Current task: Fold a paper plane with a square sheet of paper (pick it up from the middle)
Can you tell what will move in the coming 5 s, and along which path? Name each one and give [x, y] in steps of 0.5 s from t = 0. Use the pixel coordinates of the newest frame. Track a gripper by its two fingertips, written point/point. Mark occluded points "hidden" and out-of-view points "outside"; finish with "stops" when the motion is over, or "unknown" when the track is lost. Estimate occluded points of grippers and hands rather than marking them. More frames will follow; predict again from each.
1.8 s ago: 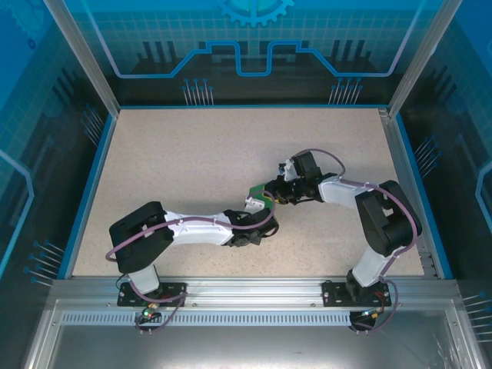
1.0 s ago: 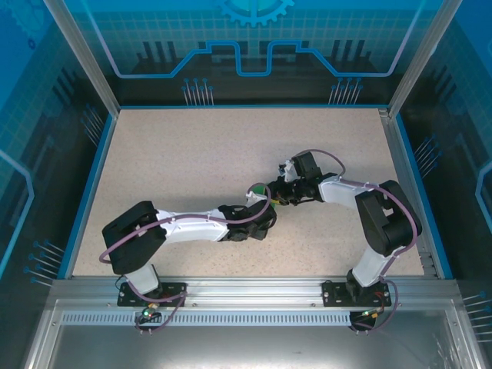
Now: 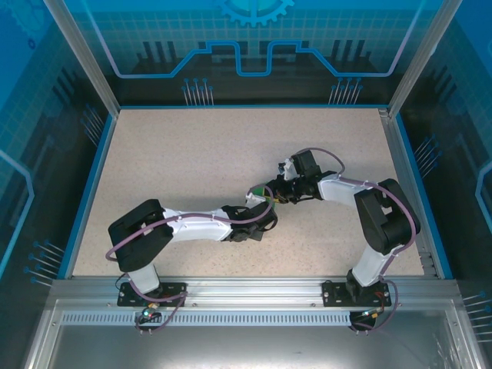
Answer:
robot's right gripper: [263, 195]/[266, 196] [263, 195]/[266, 196] [275, 188]/[281, 191] [265, 206]/[268, 207] [259, 207]/[260, 208] [257, 207]/[258, 207] stops

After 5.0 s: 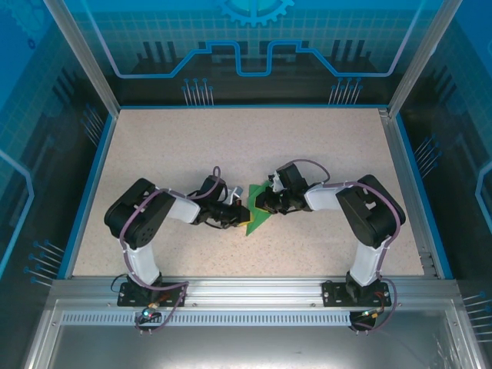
robot's left gripper: [252, 220]/[252, 220] [253, 221]/[253, 220] [253, 220]/[253, 220] [253, 221]/[253, 220] [251, 221]/[253, 220] [250, 224]/[251, 224] [250, 227]/[251, 227] [249, 228]/[250, 228] [248, 231]/[249, 230] [246, 235]/[248, 234] [237, 233]/[240, 233]

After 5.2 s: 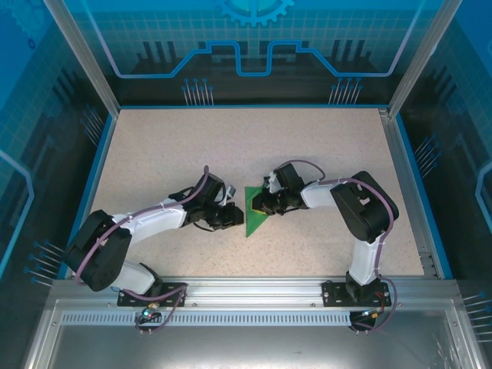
robot's left gripper: [241, 223]/[244, 222] [252, 222]/[256, 220] [251, 229]/[254, 227] [253, 237]/[256, 237] [242, 248]/[246, 247] [243, 226]/[247, 224] [254, 224]/[257, 222] [252, 227]/[252, 227] stops

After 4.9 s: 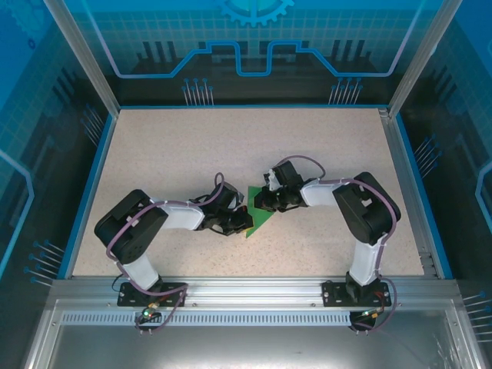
robot's left gripper: [252, 227]/[252, 227] [251, 228]/[252, 228] [233, 210]/[238, 207] [244, 217]/[248, 214] [249, 217]/[252, 216] stops
robot's right gripper: [254, 206]/[255, 206] [253, 205]/[255, 205] [254, 205]/[255, 205] [254, 205]/[256, 206] [255, 206]/[257, 207] [255, 206]/[257, 207] [256, 205]/[258, 206] [265, 194]/[267, 195] [265, 191]/[267, 192] [272, 182]/[274, 183] [262, 189]/[263, 190]

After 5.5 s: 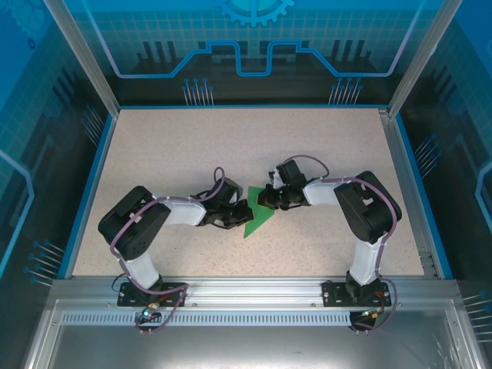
robot's left gripper: [251, 219]/[252, 219] [250, 216]/[254, 214] [257, 217]/[260, 215] [254, 223]/[256, 222] [249, 231]/[252, 230] [243, 237]/[246, 236] [226, 245]/[230, 244] [226, 212]/[231, 208] [240, 211]/[243, 209] [248, 214]/[250, 213] [251, 216]/[253, 214]

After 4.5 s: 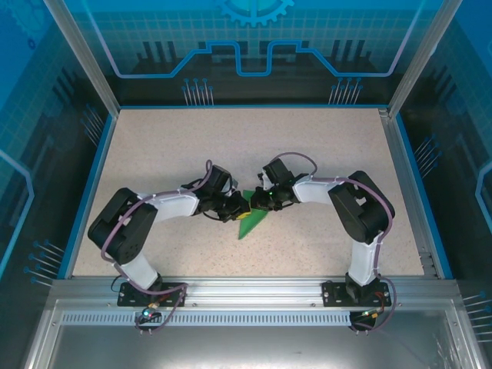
robot's left gripper: [249, 214]/[250, 213] [251, 216]/[253, 214] [251, 227]/[252, 227] [253, 230]/[254, 229] [253, 230]/[253, 230] [253, 230]/[253, 230] [250, 233]/[250, 233] [244, 229]/[249, 226] [244, 238]/[249, 234] [237, 252]/[243, 249] [237, 234]/[243, 231]
robot's right gripper: [252, 207]/[254, 207] [258, 205]/[259, 205] [257, 202]/[259, 203] [252, 210]/[254, 210] [259, 197]/[261, 198] [265, 185]/[268, 186] [253, 204]/[255, 204] [255, 208]/[256, 209] [255, 208]/[256, 209] [256, 209]/[257, 210] [258, 205]/[260, 205]

